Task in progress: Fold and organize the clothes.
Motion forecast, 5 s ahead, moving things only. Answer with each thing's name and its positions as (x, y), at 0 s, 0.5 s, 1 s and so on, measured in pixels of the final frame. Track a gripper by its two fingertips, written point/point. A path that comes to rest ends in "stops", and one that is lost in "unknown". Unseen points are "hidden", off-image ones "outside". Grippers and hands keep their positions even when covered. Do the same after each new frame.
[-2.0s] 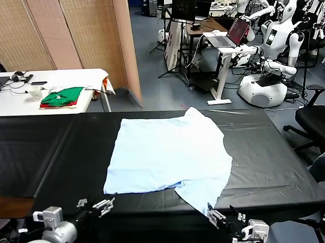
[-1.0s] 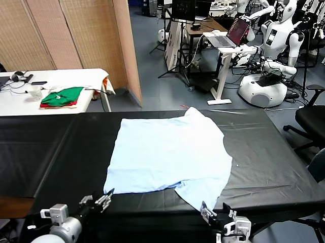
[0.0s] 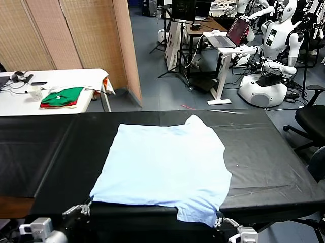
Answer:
light blue T-shirt: (166, 169) (166, 161) (166, 153) (166, 151) (167, 151) (165, 153) (163, 156) (159, 161) (157, 166) (154, 171) (154, 171)
robot's left gripper: (94, 196)/(96, 195) (99, 170)/(101, 170) (105, 159)/(106, 159) (105, 158)/(108, 158) (97, 166)/(116, 166) (98, 173)/(117, 173) (104, 174)/(106, 174) (90, 185)/(93, 185) (70, 199)/(90, 198) (79, 168)/(102, 167) (92, 142)/(111, 141)
robot's right gripper: (216, 190)/(214, 190) (211, 167)/(209, 167) (211, 154)/(209, 154) (218, 158)/(205, 159) (233, 172)/(213, 174) (229, 175)/(218, 176) (223, 182)/(221, 182) (220, 191)/(218, 191) (228, 184)/(206, 188) (225, 151)/(205, 154) (214, 135)/(196, 138)

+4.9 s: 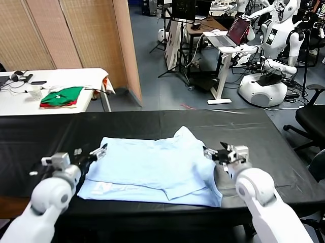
light blue T-shirt: (154, 171) (154, 171) (154, 171) (154, 171) (153, 170) (153, 171) (153, 178) stops
robot's left gripper: (91, 144)/(109, 143) (99, 138)/(116, 137) (98, 139)/(115, 138) (106, 140)/(109, 140) (104, 138)/(105, 138) (98, 141)/(100, 141) (99, 154)/(101, 154) (99, 166)/(101, 166) (84, 161)/(104, 163) (92, 158)/(111, 158) (96, 162)/(107, 162)
robot's right gripper: (216, 136)/(198, 139) (205, 132)/(189, 134) (199, 133)/(183, 136) (190, 136)/(189, 136) (196, 128)/(195, 128) (205, 144)/(203, 144) (203, 168)/(201, 169) (200, 172)/(197, 173) (220, 160)/(200, 163) (220, 155)/(202, 155) (210, 157)/(206, 157)

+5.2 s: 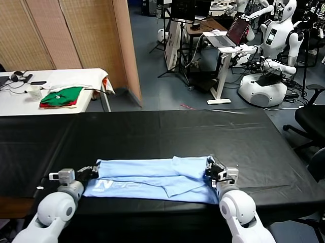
light blue T-shirt: (153, 180) (146, 175) (144, 174) (144, 174) (143, 174) (132, 173) (122, 172) (135, 171) (142, 172) (146, 172) (146, 172)
robot's left gripper: (100, 162)/(103, 162) (91, 159)/(94, 159) (78, 162)/(98, 160) (76, 170)/(95, 166) (84, 173)/(88, 172) (76, 168)/(79, 168) (63, 163)/(67, 163) (120, 159)/(123, 159) (153, 158)/(156, 157) (164, 158)/(167, 158) (159, 158)/(175, 154)
robot's right gripper: (207, 155)/(205, 155) (203, 150)/(195, 151) (218, 151)/(199, 152) (216, 165)/(196, 168) (215, 162)/(195, 166) (215, 160)/(195, 163) (214, 162)/(194, 165) (218, 168)/(198, 169) (217, 170)/(197, 172) (215, 173)/(195, 174) (206, 171)/(186, 175)

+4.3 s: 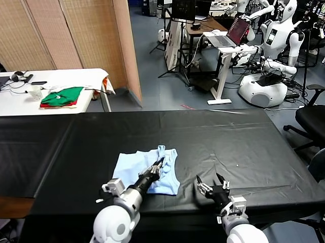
light blue T-shirt: (146, 172) (146, 172) (146, 172) (146, 173) (146, 173) (144, 172) (124, 169) (69, 156) (92, 159) (122, 166) (131, 169)
robot's left gripper: (162, 159)/(164, 158) (164, 160)/(173, 158) (133, 150)/(151, 150) (103, 157)/(122, 157) (108, 167)/(125, 163) (118, 168)/(125, 166) (107, 161)/(109, 161) (56, 139)/(59, 139) (102, 148)/(104, 148) (144, 154)/(148, 154) (117, 141)/(137, 142)
robot's right gripper: (216, 171)/(196, 173) (209, 174)/(189, 176) (198, 164)/(179, 168) (200, 160)/(181, 166) (207, 153)/(186, 157) (206, 152)/(186, 156) (210, 153)/(190, 156) (209, 156)/(188, 158) (209, 161)/(188, 164) (198, 166)/(178, 168) (179, 166)/(161, 167)

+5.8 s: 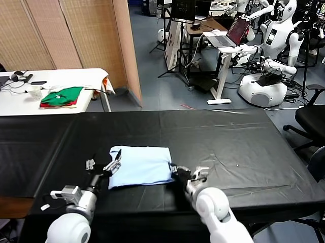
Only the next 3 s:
light blue T-shirt: (140, 166) (147, 165) stops
robot's left gripper: (103, 149)/(124, 149) (96, 150)/(117, 149) (94, 160)/(116, 159) (88, 180)/(110, 178) (85, 188)/(107, 187) (85, 189)/(107, 189) (85, 190)/(108, 190)
robot's right gripper: (167, 163)/(165, 163) (193, 157)/(180, 159) (223, 162)/(201, 164) (242, 184)/(216, 184) (248, 204)/(221, 202) stops

